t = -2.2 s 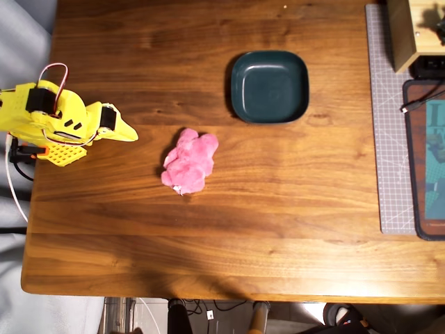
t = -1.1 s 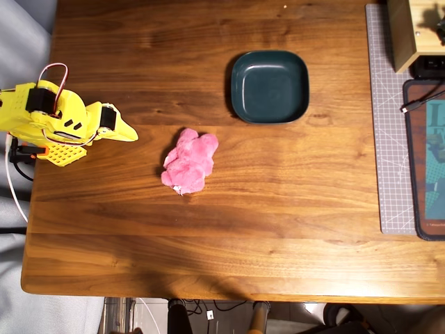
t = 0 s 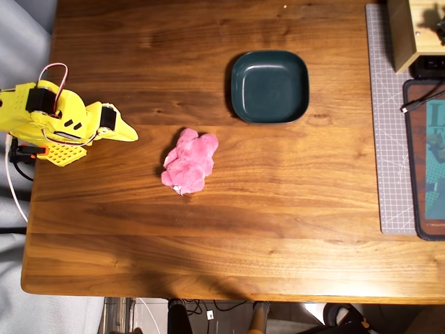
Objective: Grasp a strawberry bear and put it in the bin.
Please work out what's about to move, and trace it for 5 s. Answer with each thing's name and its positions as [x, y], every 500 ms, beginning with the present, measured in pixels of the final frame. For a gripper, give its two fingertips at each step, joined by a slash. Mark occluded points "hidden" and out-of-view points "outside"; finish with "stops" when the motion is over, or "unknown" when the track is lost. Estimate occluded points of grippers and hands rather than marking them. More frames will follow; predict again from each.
yellow gripper: [135, 140]/[138, 138] [135, 140]/[138, 138] [132, 155]/[142, 155] [132, 155]/[144, 154] [141, 141]/[149, 136] [170, 139]/[175, 137] [181, 143]/[191, 143] [179, 150]/[200, 153] [177, 157]/[209, 162] [172, 161]/[207, 169] [168, 165]/[201, 174]

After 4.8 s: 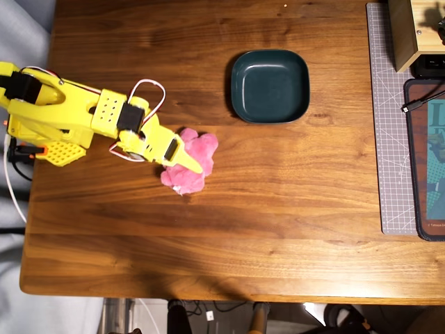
pink plush bear: [189, 161] [190, 161] [188, 161] [175, 160] [177, 138] [206, 117] [235, 96] [264, 76] [265, 53] [275, 59] [290, 80]
yellow gripper: [168, 163]/[202, 171] [169, 165]/[202, 174] [170, 157]/[205, 162] [168, 158]/[186, 163] [172, 138]/[186, 138] [200, 117]/[214, 116] [227, 96]/[242, 93] [254, 75]/[270, 70] [254, 54]/[270, 46] [257, 65]/[286, 52] [266, 74]/[293, 61]

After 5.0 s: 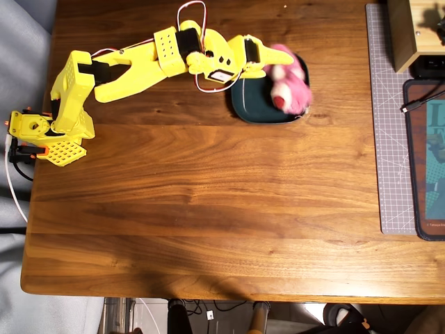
yellow gripper: [266, 74]/[293, 61] [268, 71]/[272, 68] [202, 86]/[207, 82] [159, 105]/[163, 103] [134, 122]/[138, 121] [137, 135]/[140, 134] stops

